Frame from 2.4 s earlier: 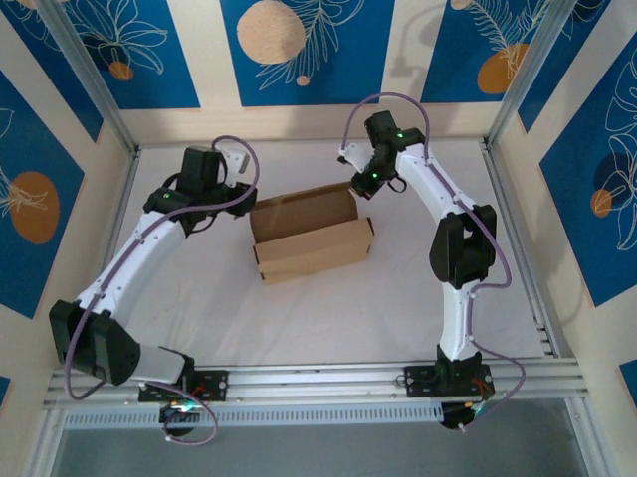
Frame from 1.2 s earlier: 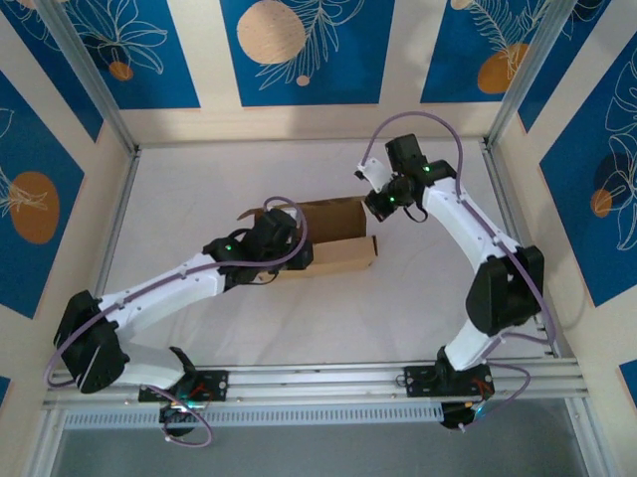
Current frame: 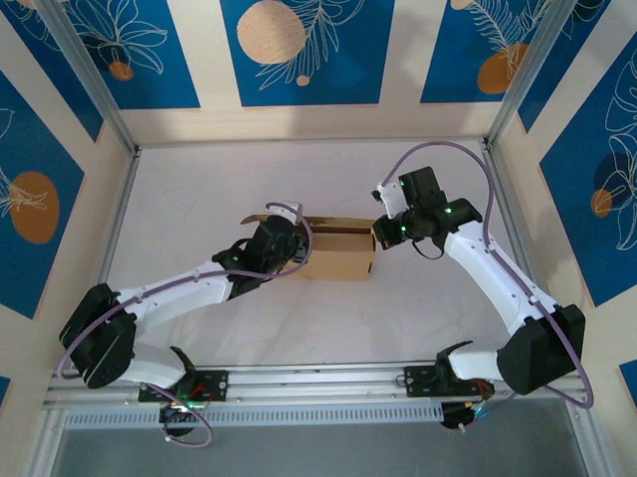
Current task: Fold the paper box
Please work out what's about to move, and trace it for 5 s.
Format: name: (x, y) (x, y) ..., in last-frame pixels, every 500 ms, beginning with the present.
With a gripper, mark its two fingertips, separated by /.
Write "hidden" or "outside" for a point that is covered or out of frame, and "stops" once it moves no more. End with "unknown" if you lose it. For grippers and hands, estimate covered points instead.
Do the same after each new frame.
robot's left gripper: (304, 234)/(308, 234) (304, 233)/(308, 234) (304, 233)/(308, 233) (304, 232)/(308, 233) (303, 232)/(308, 233) (286, 238)/(296, 240) (270, 245)/(293, 242) (267, 258)/(295, 236) (305, 215)/(320, 254) (323, 218)/(324, 256) (323, 231)/(323, 265)

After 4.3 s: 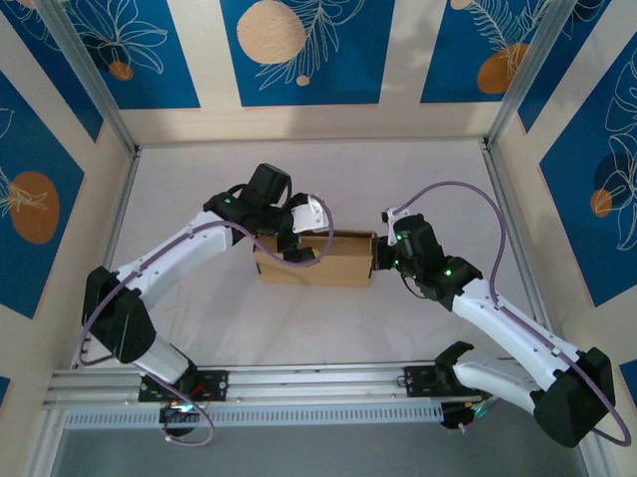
robot's left gripper: (318, 217)/(321, 255) (324, 227)/(324, 262) (323, 236)/(322, 266) (323, 240)/(322, 258) (325, 238)/(325, 259) (322, 217)/(327, 249) (272, 188)/(290, 213) (235, 235)/(248, 257) (247, 237)/(253, 249) (255, 240)/(255, 240) (261, 236)/(261, 237)

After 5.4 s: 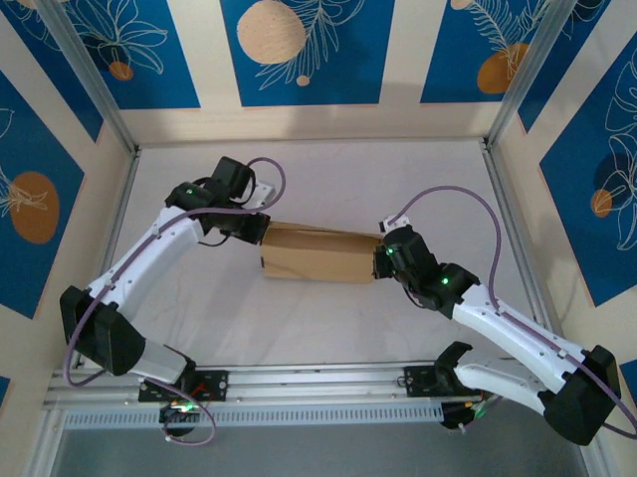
robot's left gripper: (264, 232)/(264, 232) (265, 234)/(265, 234) (261, 237)/(261, 237) (259, 239)/(260, 239) (258, 238)/(258, 238) (258, 247)/(258, 247) (250, 245)/(264, 249) (249, 238)/(264, 241) (251, 243)/(262, 244) (252, 249)/(262, 250) (254, 244)/(265, 244)
robot's right gripper: (381, 249)/(382, 248) (380, 249)/(381, 248) (378, 249)/(379, 248) (377, 250)/(378, 249) (376, 250)/(377, 250) (377, 251)/(378, 251) (376, 251)/(377, 251) (377, 252)/(378, 251) (376, 253)/(377, 253) (373, 262)/(381, 260) (372, 265)/(390, 261)

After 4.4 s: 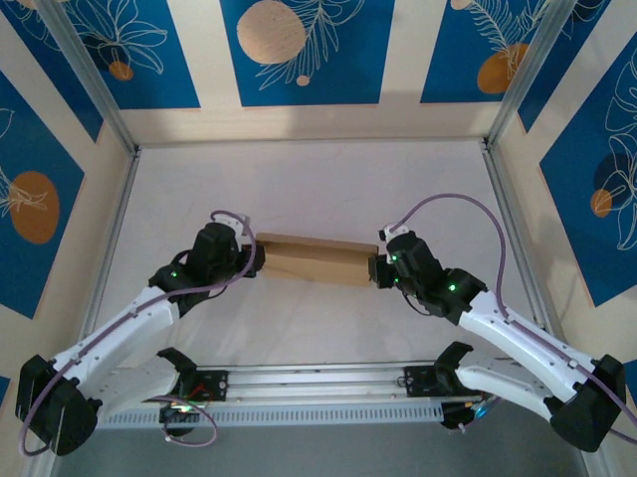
robot's left gripper: (251, 250)/(262, 251) (253, 244)/(264, 245) (261, 235)/(272, 236) (261, 233)/(272, 234) (264, 231)/(274, 232) (266, 232)/(276, 232) (266, 232)/(276, 232) (266, 232)/(276, 232) (260, 237)/(275, 239) (251, 226)/(270, 229) (253, 221)/(273, 222)
robot's right gripper: (372, 261)/(380, 259) (372, 264)/(390, 261) (365, 268)/(383, 264) (363, 266)/(383, 263) (365, 270)/(385, 267) (372, 269)/(387, 267) (380, 262)/(394, 278) (374, 264)/(384, 281) (373, 264)/(381, 276) stops

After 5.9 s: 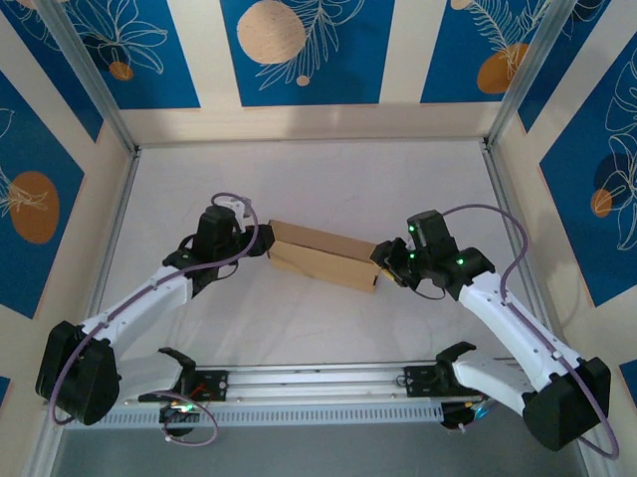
brown cardboard box: (324, 256) (324, 256) (323, 256) (323, 256) (321, 257) (317, 261) stops
robot's left gripper: (261, 234)/(271, 232) (259, 234)/(271, 232) (248, 234)/(264, 232) (253, 233)/(267, 231) (247, 248)/(260, 246) (237, 282)/(253, 278) (247, 258)/(266, 255) (259, 263)/(272, 260) (240, 246)/(273, 243) (193, 222)/(229, 227) (192, 239)/(225, 242)
robot's right gripper: (374, 258)/(385, 268) (380, 252)/(392, 260) (380, 250)/(390, 257) (378, 251)/(387, 256) (376, 264)/(381, 265) (373, 297)/(387, 298) (371, 270)/(389, 279) (364, 257)/(375, 263) (367, 240)/(398, 251) (381, 230)/(415, 222) (400, 240)/(431, 237)

